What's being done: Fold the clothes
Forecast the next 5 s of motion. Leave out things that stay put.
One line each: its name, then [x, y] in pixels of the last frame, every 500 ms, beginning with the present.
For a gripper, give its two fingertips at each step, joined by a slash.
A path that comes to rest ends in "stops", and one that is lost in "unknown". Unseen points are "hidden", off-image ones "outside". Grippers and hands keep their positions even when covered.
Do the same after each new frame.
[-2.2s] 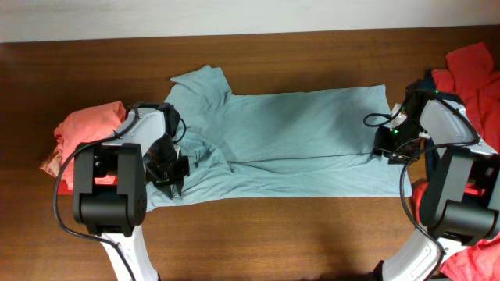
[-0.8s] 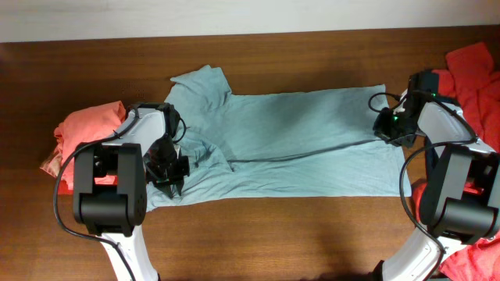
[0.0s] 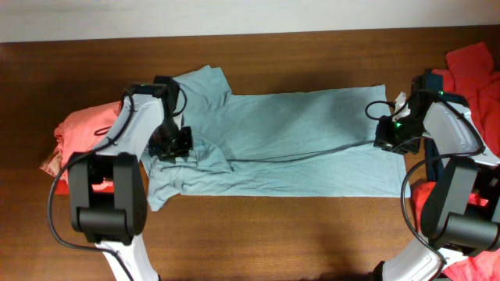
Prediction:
robot's left gripper: [176, 162]/[186, 160] [175, 169]/[187, 169] [168, 203]/[179, 203] [169, 195]/[178, 194] [198, 174]/[209, 173] [217, 171]/[231, 172] [218, 174]/[231, 174] [218, 172]/[233, 172] [227, 175]/[227, 175] [212, 136]/[226, 135] [197, 150]/[210, 150]
robot's right gripper: [374, 145]/[381, 147] [373, 157]/[381, 159] [374, 157]/[381, 159] [374, 157]/[381, 160] [374, 157]/[381, 160] [374, 157]/[381, 160] [374, 157]/[381, 160] [374, 157]/[381, 160] [374, 157]/[381, 160] [374, 157]/[381, 160] [374, 152]/[383, 154]

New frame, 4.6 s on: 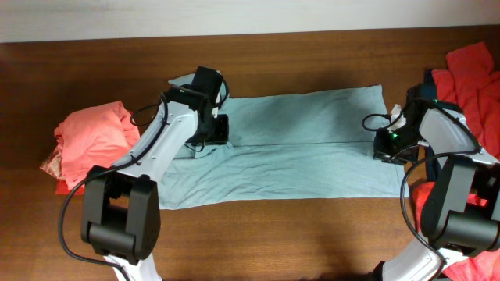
light blue t-shirt: [272, 148] [272, 148] [268, 153] [261, 162] [259, 165] [259, 165] [260, 167] [260, 171] stops
robot's left gripper: [208, 140]/[222, 139] [194, 155]/[207, 155] [183, 174]/[197, 173] [179, 191]/[191, 191] [183, 172]/[194, 171] [183, 151]/[196, 150] [181, 151]/[195, 149] [166, 148]/[180, 145] [163, 135]/[186, 131] [149, 90]/[174, 86] [157, 101]/[180, 98]
robot's right gripper: [374, 157]/[381, 160] [373, 152]/[383, 155] [370, 173]/[383, 176] [378, 190]/[392, 193] [375, 164]/[388, 168] [375, 145]/[388, 148] [375, 162]/[389, 165] [381, 184]/[396, 190] [383, 181]/[405, 191] [398, 144]/[429, 156] [396, 145]/[427, 157]

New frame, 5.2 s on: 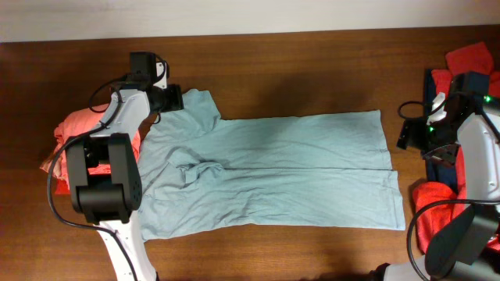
robot's left gripper: [160, 102]/[180, 99] [163, 104]/[179, 102] [146, 105]/[172, 100] [160, 109]/[180, 105] [157, 97]/[179, 94] [154, 104]/[177, 100] [156, 105]/[173, 102] [155, 105]/[175, 102] [158, 109]/[175, 106] [163, 107]/[172, 106] [165, 104]/[167, 103]

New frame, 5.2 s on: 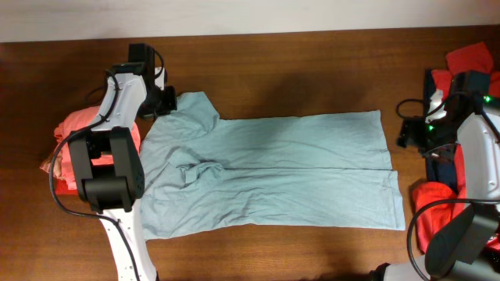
light blue t-shirt: [259, 172] [259, 172] [259, 172] [260, 172] [262, 174] [266, 177] [268, 183] [269, 187] [271, 190] stops
robot's left gripper: [167, 112]/[167, 112] [174, 120]/[174, 120] [178, 120]/[178, 120] [178, 120]/[178, 120] [174, 117]/[174, 117] [167, 124]/[167, 124] [162, 130]/[162, 130] [161, 147]/[161, 147] [163, 179]/[163, 179] [163, 178]/[163, 178] [164, 175]/[164, 175]
robot's right gripper: [395, 142]/[422, 152] [371, 109]/[399, 114] [357, 110]/[382, 114] [370, 115]/[370, 115] [390, 111]/[391, 112] [399, 134]/[401, 134] [407, 145]/[409, 145] [406, 151]/[409, 152] [399, 170]/[404, 171] [390, 166]/[407, 170] [385, 155]/[405, 160]

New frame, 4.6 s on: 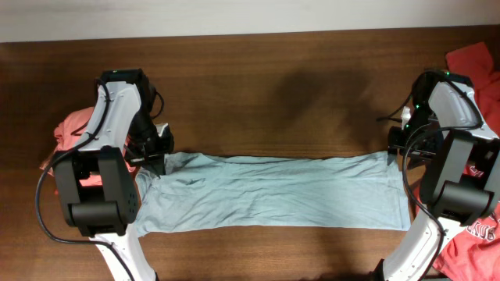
robot's left gripper: [164, 176]/[164, 176] [164, 175]/[164, 175] [164, 175]/[164, 175] [164, 174]/[164, 174] [164, 174]/[164, 174] [164, 174]/[164, 174] [164, 177]/[164, 177] [165, 190]/[165, 190] [166, 186]/[166, 186] [166, 186]/[166, 186] [162, 195]/[162, 195]
robot's right gripper: [388, 164]/[407, 168] [385, 154]/[404, 159] [381, 156]/[397, 160] [381, 154]/[394, 157] [387, 155]/[387, 155] [403, 161]/[404, 161] [405, 174]/[408, 175] [403, 183]/[410, 184] [393, 176]/[411, 181] [394, 186]/[395, 186] [400, 194]/[400, 195]

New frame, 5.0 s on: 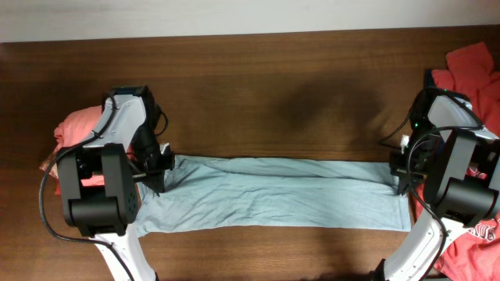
light blue t-shirt: [271, 194] [271, 196] [271, 197] [271, 197] [271, 197] [271, 197] [285, 190] [278, 191] [262, 192] stops
robot's left gripper: [162, 195]/[162, 195] [158, 200]/[162, 199] [155, 200]/[164, 198] [160, 191]/[169, 189] [162, 189]/[170, 187] [162, 172]/[170, 170] [162, 163]/[170, 161] [162, 162]/[170, 160] [164, 161]/[172, 159] [164, 161]/[172, 159] [170, 160]/[179, 158]
robot's right gripper: [400, 194]/[400, 195] [408, 199]/[409, 199] [404, 197]/[414, 200] [389, 194]/[411, 201] [384, 197]/[401, 203] [389, 197]/[389, 197] [411, 171]/[411, 172] [391, 165]/[391, 165] [333, 164]/[334, 163] [290, 172]/[315, 166] [314, 166]/[329, 163]

